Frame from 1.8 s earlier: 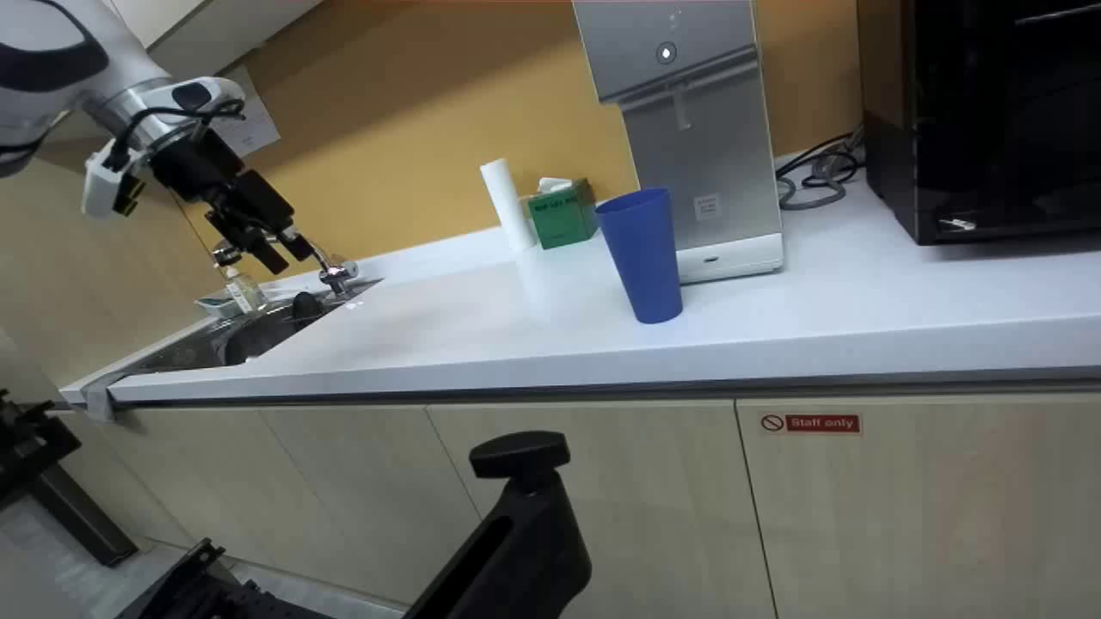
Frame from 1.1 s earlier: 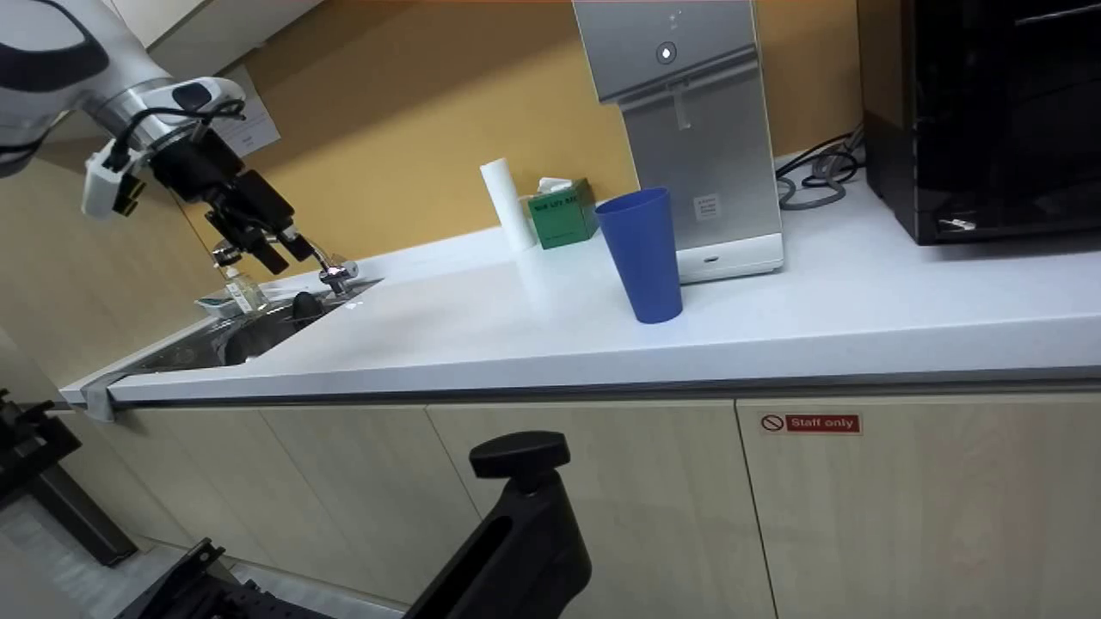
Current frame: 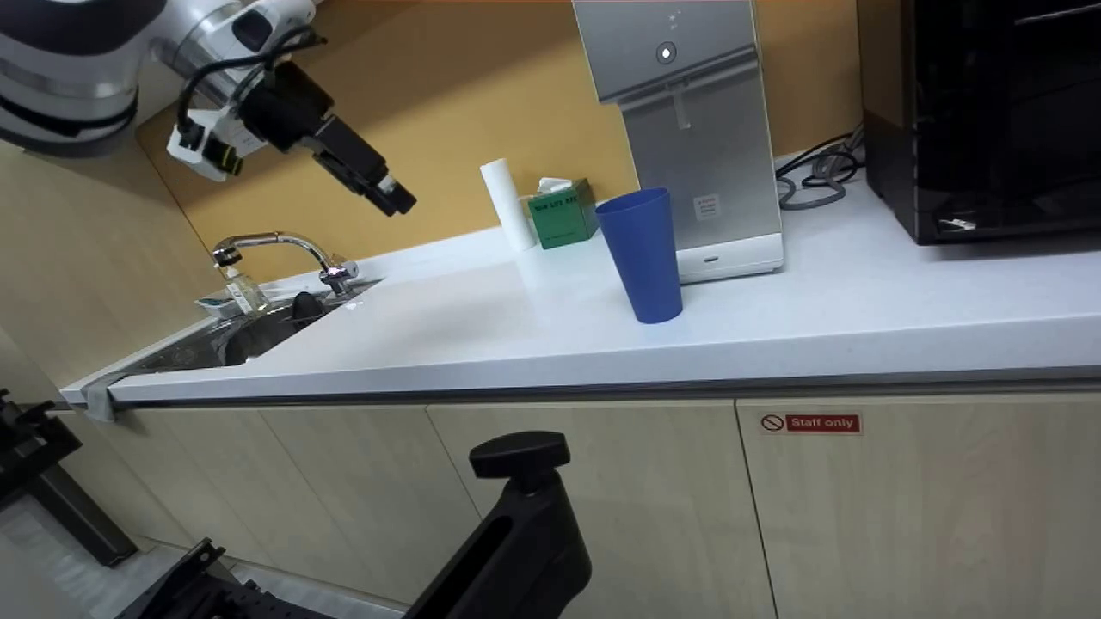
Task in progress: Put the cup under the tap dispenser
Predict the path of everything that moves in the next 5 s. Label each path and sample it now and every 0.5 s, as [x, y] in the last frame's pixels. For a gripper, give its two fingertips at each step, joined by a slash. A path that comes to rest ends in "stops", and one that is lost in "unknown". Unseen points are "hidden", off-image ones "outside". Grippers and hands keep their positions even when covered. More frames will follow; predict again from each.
gripper: [411, 206]/[396, 211] [492, 178]/[477, 192] [502, 182]/[487, 196] [529, 206]/[501, 213] [567, 251]/[532, 250] [602, 241]/[561, 242] [618, 232]/[575, 233] [619, 243]/[576, 242] [634, 225]/[587, 229] [631, 244]/[584, 245] [651, 216]/[600, 221]

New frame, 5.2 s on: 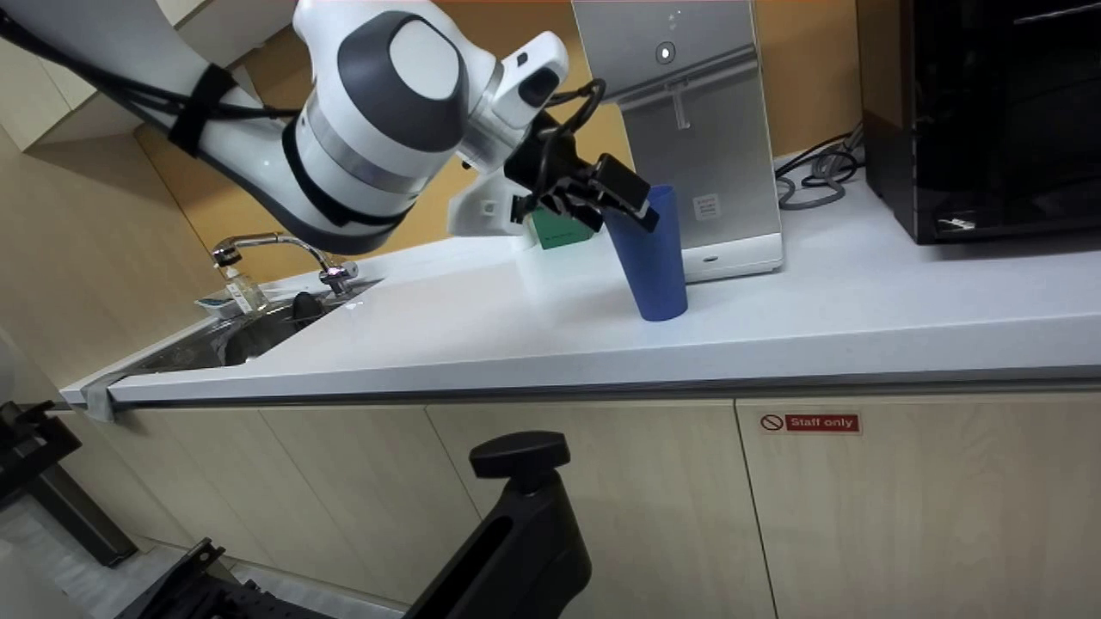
blue plastic cup: [649, 251] [650, 250] [667, 241] [677, 229] [671, 174] [666, 179] [661, 184] [662, 179] [663, 174] [669, 160] [684, 182]
gripper: [655, 222]/[604, 226] [670, 244]/[617, 244] [692, 241]/[646, 243] [699, 224]/[658, 228] [690, 170]/[651, 179] [677, 163]/[641, 172] [676, 180]/[641, 187] [679, 180]/[644, 187] [679, 180]/[644, 187] [686, 152]/[650, 163] [704, 180]/[667, 189]

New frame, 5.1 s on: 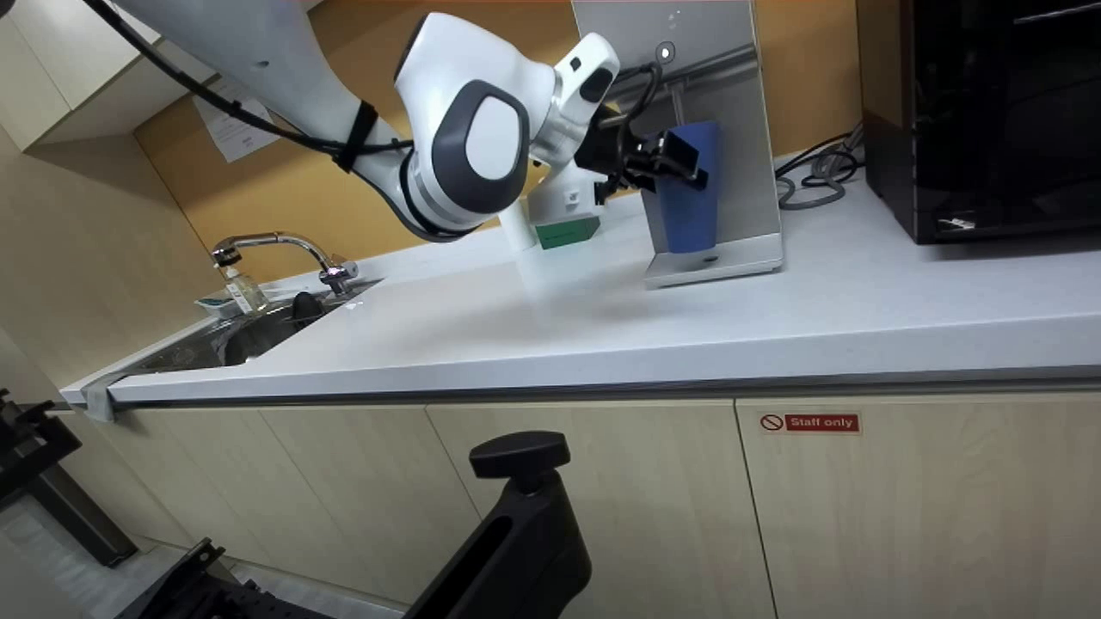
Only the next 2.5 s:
blue plastic cup: [686, 186] [693, 181] [693, 189] [693, 199] stops
gripper: [705, 182]/[668, 191] [711, 177]/[674, 184] [724, 197]/[686, 203] [726, 198]/[678, 205] [718, 213]/[667, 220] [671, 256]/[622, 261]

